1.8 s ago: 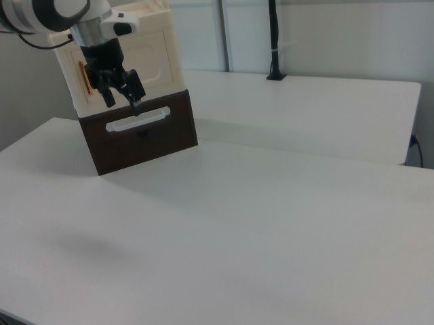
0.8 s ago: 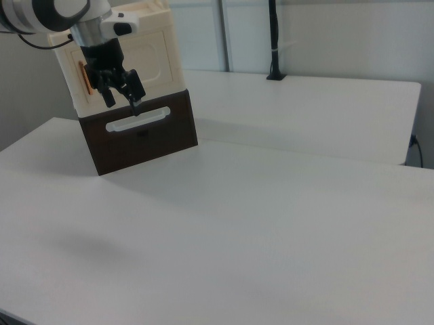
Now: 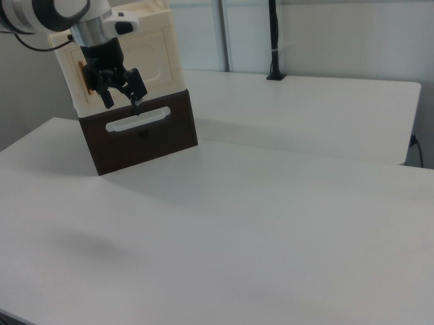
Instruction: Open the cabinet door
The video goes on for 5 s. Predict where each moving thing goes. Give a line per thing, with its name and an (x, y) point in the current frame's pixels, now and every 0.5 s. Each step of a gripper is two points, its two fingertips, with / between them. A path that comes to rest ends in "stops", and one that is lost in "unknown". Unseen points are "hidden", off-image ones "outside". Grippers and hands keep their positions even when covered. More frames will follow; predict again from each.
gripper: (140, 113)/(113, 107) (131, 104)/(102, 104) (109, 81)/(93, 82) (98, 72)/(83, 72) (91, 64)/(77, 64) (92, 65)/(79, 65) (91, 67)/(80, 67) (89, 67)/(80, 68) (86, 68)/(80, 69) (86, 68)/(81, 69) (93, 67)/(87, 68)

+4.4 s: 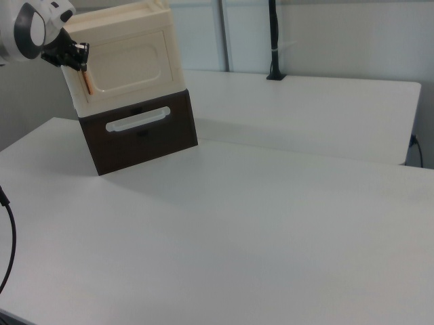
cream cabinet door with orange handle: (125, 66) (125, 66) (125, 66) (125, 66) (125, 66) (125, 66) (125, 66) (127, 66) (130, 66) (135, 68) (152, 68)
gripper: (86, 68)/(81, 69) (90, 68)/(84, 68) (95, 67)/(88, 67) (99, 66)/(78, 69) (89, 75)/(82, 75) (86, 74)/(82, 75) (86, 74)/(83, 74) (86, 74)/(83, 74) (93, 74)/(90, 74) (99, 77)/(96, 78) (121, 81)/(118, 81)

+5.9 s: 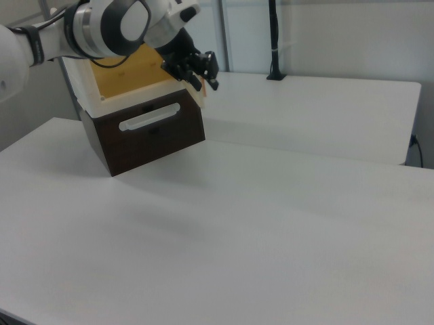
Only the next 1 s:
cream cabinet door with orange handle: (188, 66) (194, 64) (200, 63)
gripper: (216, 87)/(201, 88) (244, 89)/(221, 90) (229, 111)/(198, 110)

